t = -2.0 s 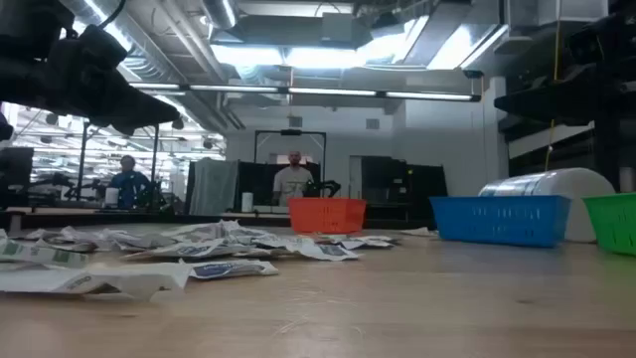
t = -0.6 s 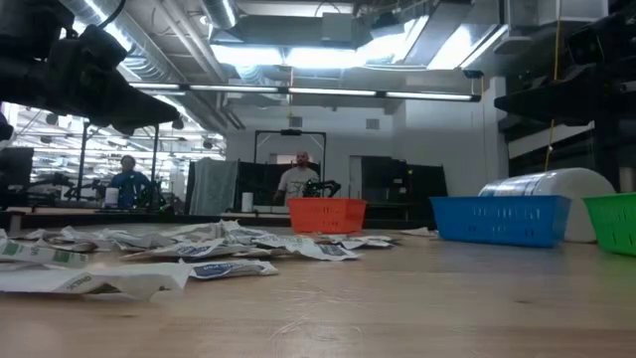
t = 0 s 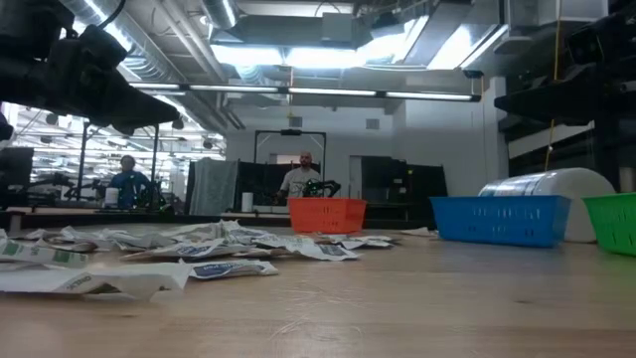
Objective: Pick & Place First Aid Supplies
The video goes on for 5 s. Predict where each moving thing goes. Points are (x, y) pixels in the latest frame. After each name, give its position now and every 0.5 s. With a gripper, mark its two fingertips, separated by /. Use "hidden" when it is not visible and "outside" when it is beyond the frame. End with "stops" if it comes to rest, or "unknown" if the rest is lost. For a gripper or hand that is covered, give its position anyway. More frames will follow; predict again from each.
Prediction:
robot's right gripper: (514, 113)/(499, 115) (525, 95)/(507, 112) (515, 57)/(500, 78) (486, 50)/(477, 69) (409, 17)/(405, 34) (330, 46)/(330, 57) (309, 87)/(307, 95) (317, 138)/(317, 140) (353, 173)/(344, 167) (354, 225)/(347, 213) (354, 252)/(347, 237)

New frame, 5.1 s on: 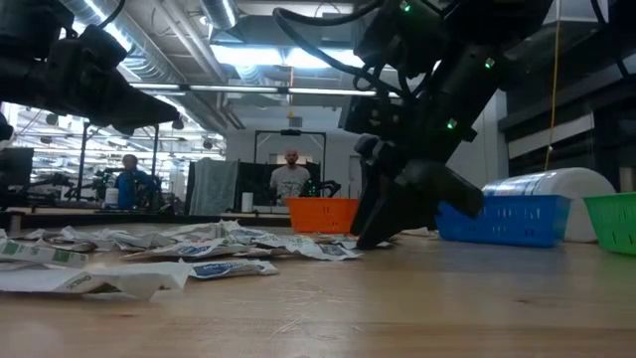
red and white sachet: (366, 243) (364, 243) (349, 217) (326, 179) (325, 175) (324, 170) (332, 177) (338, 183) hidden hidden hidden
robot's right gripper: (353, 252)/(347, 237) (352, 247)/(352, 247) (346, 210)/(346, 210) (304, 142)/(304, 142) (307, 142)/(307, 142) (324, 162)/(324, 162) (335, 166)/(335, 166) (332, 165)/(335, 164) (327, 166)/(333, 166) (383, 197)/(389, 196) (396, 230)/(402, 228)

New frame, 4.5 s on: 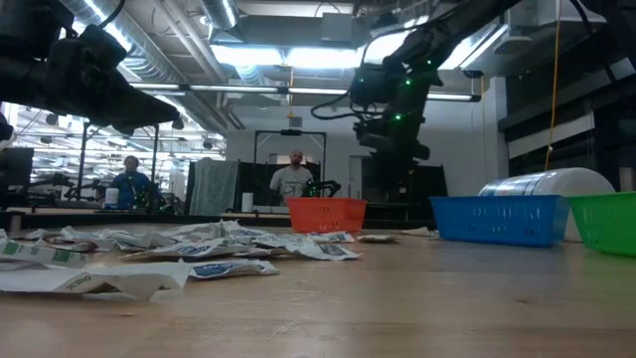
white sachet: (417, 232) (416, 231) (414, 230) (409, 231) (401, 209) (388, 166) (412, 147) (477, 137) (505, 173) hidden hidden
robot's right gripper: (383, 197)/(389, 196) (396, 230)/(402, 228) (396, 242)/(402, 241) (396, 243)/(397, 243) (392, 218)/(392, 218) (373, 162)/(373, 162) (402, 152)/(402, 153) (473, 155)/(473, 155) (485, 188)/(485, 188) (485, 194)/(488, 194) (469, 219)/(475, 217)

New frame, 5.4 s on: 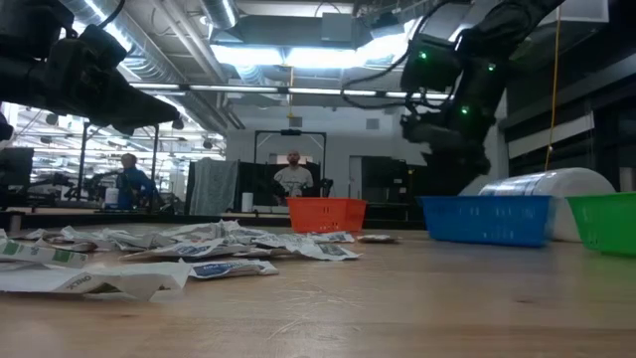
blue plastic basket: (487, 220) (471, 219) (454, 219) stops
robot's right gripper: (423, 213)/(429, 214) (371, 170)/(374, 179) (402, 148)/(406, 149) (436, 171)/(436, 169) (454, 180)/(453, 176) (466, 211)/(459, 205) (442, 205)/(440, 202) (431, 189)/(438, 189) (438, 224)/(443, 221) (443, 232)/(448, 228) (447, 239)/(449, 237)

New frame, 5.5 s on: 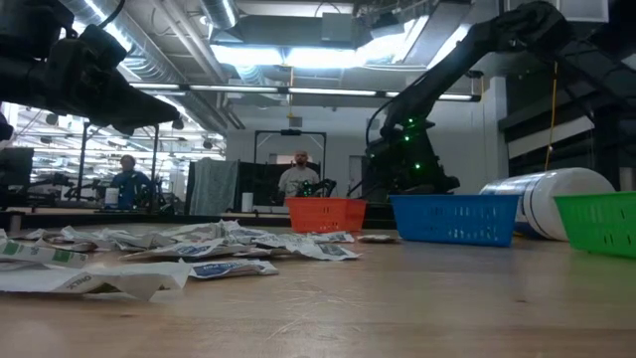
blue plastic basket: (454, 219) (454, 219) (454, 219) (454, 219) (454, 219) (454, 219) (454, 219) (454, 219) (450, 219) (431, 219) (431, 219)
robot's right gripper: (446, 234)/(446, 234) (412, 203)/(412, 203) (367, 181)/(367, 181) (339, 177)/(339, 177) (337, 178)/(337, 177) (337, 179)/(338, 176) (362, 176)/(362, 175) (407, 161)/(406, 163) (425, 209)/(424, 209) (363, 191)/(364, 191) (365, 170)/(364, 172)

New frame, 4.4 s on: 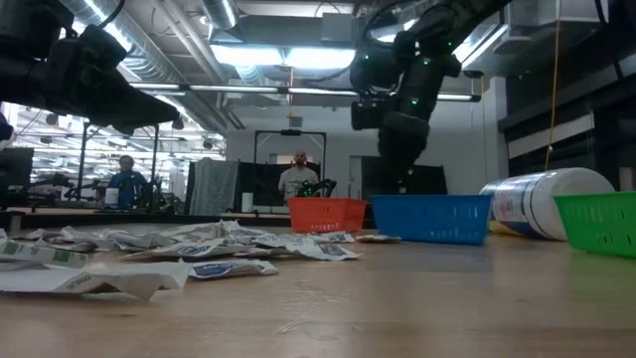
small white printed sachet: (377, 239) (377, 239) (377, 239) (377, 239) (377, 239) (377, 239) (377, 239) (377, 239) (375, 237) (373, 235) (358, 209)
robot's right gripper: (376, 197)/(376, 197) (352, 168)/(352, 170) (405, 206)/(403, 207) (398, 214)/(396, 214) (367, 201)/(365, 201) (362, 199)/(361, 199) (361, 200)/(357, 196) (346, 230)/(338, 220) (373, 248)/(366, 240) (370, 250)/(370, 250) (359, 211)/(359, 211)

